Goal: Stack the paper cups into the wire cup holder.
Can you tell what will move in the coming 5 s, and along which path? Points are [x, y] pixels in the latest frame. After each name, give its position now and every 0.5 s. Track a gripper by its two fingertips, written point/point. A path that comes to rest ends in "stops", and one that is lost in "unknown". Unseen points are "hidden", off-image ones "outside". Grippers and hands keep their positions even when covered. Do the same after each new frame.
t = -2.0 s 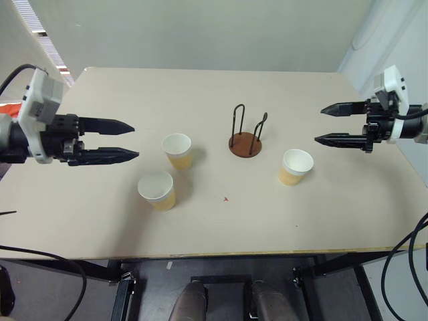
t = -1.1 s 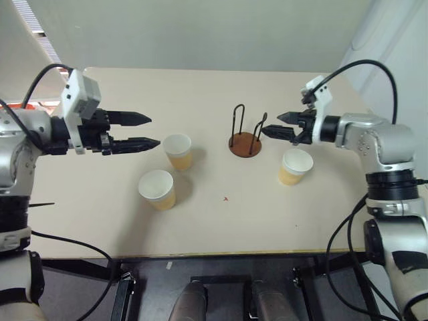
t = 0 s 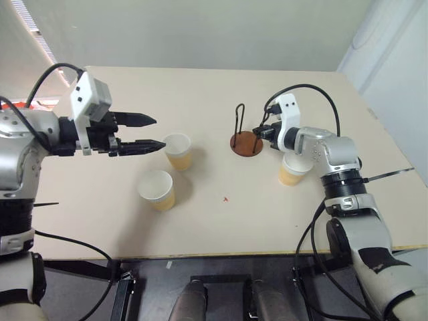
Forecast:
wire cup holder with wooden base: [248, 133] [232, 152] [227, 176] [226, 185] stops
yellow and white paper cup: [295, 167] [295, 167] [295, 167] [295, 167] [295, 167] [295, 167] [295, 167] [297, 167] [280, 84] [240, 135] [228, 172]
left gripper: [157, 122]/[167, 144] [169, 130]/[173, 157] [178, 157]/[178, 184] [179, 162]/[178, 189] [177, 132]/[179, 159] [176, 114]/[181, 143] [171, 118]/[176, 151] [166, 120]/[172, 155] [165, 120]/[172, 155] [169, 121]/[175, 156] [169, 120]/[175, 156]
right gripper: [255, 129]/[253, 131] [243, 144]/[241, 146] [237, 168]/[236, 172] [244, 175]/[242, 191] [281, 155]/[280, 185] [303, 139]/[303, 169] [296, 152]/[299, 180] [296, 168]/[295, 180] [295, 88]/[277, 107] [249, 140]/[243, 154] [235, 149]/[245, 171]

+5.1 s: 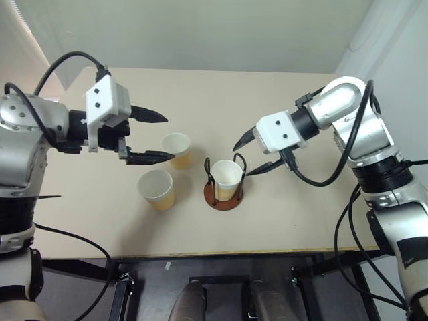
wire cup holder with wooden base: [224, 185] [224, 185] [224, 185] [225, 185] [228, 186] [229, 186] [234, 188] stops
yellow and white paper cup: [225, 180] [225, 180] [225, 180] [226, 180] [230, 180] [230, 180] [237, 182] stops
yellow and white paper cup: [158, 190] [157, 190] [155, 191] [163, 178] [192, 122] [234, 133] [237, 146] [242, 154] [238, 168] [236, 178] [239, 180]
yellow and white paper cup: [178, 150] [178, 150] [178, 150] [179, 150] [183, 150] [181, 151] [187, 151] stops
left gripper: [169, 120]/[175, 156] [158, 156]/[151, 194] [163, 182]/[152, 210] [164, 188]/[164, 195] [186, 128]/[190, 139] [229, 142]/[229, 151] [231, 155]/[229, 162] [237, 162]/[235, 170] [224, 144]/[216, 160] [208, 134]/[196, 155] [188, 146]/[180, 166]
right gripper: [233, 150]/[245, 175] [221, 124]/[229, 165] [222, 140]/[222, 178] [242, 137]/[239, 173] [301, 140]/[296, 175] [320, 145]/[310, 179] [334, 151]/[321, 185] [338, 152]/[323, 185] [331, 146]/[317, 180] [325, 143]/[312, 177] [324, 147]/[311, 180]

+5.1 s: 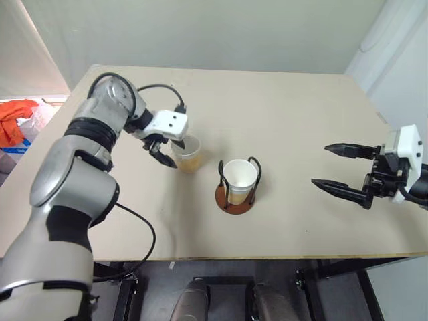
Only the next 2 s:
yellow and white paper cup: [187, 153] [184, 147] [228, 133] [236, 148] [238, 172]
left gripper: [185, 148]/[177, 168] [181, 152]/[181, 158] [215, 131]/[220, 148] [224, 146]/[226, 161] [235, 152]/[217, 172]
right gripper: [324, 148]/[311, 181] [327, 148]/[314, 180] [325, 158]/[314, 191] [329, 161]/[316, 194] [330, 157]/[316, 191]

